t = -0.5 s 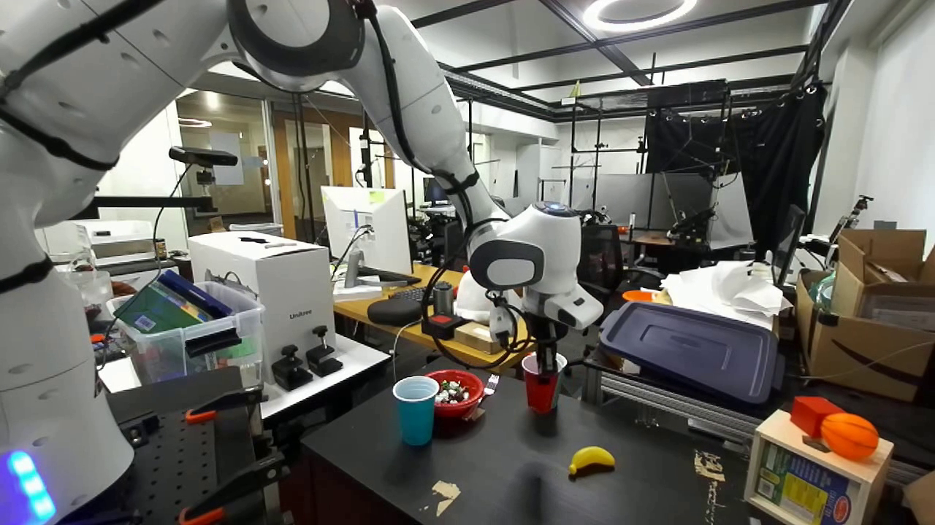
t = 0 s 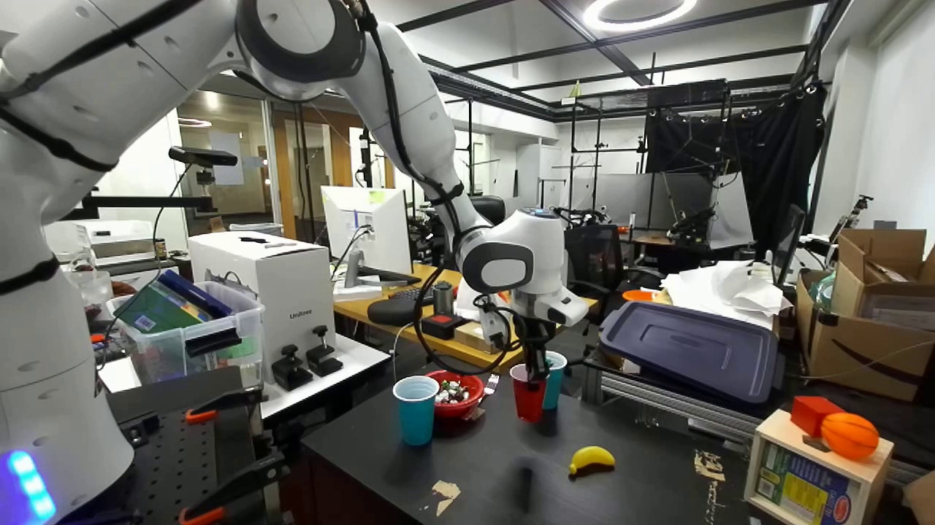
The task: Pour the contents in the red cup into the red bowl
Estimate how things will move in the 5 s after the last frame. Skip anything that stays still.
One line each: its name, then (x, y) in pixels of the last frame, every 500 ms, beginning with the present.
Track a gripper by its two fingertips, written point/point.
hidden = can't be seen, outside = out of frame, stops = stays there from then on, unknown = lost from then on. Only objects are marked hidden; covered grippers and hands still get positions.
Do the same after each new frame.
red plastic cup: (529, 392) (534, 400) (539, 408) (544, 416) stops
gripper: (535, 389)/(534, 388) (535, 401)/(534, 399) (537, 411)/(537, 409) (549, 413)/(548, 412) (550, 419)/(550, 417) (549, 418)/(549, 417) (554, 420)/(550, 406) (562, 382)/(553, 356) (543, 317)/(530, 298) (523, 271)/(505, 263) (494, 233)/(472, 230)

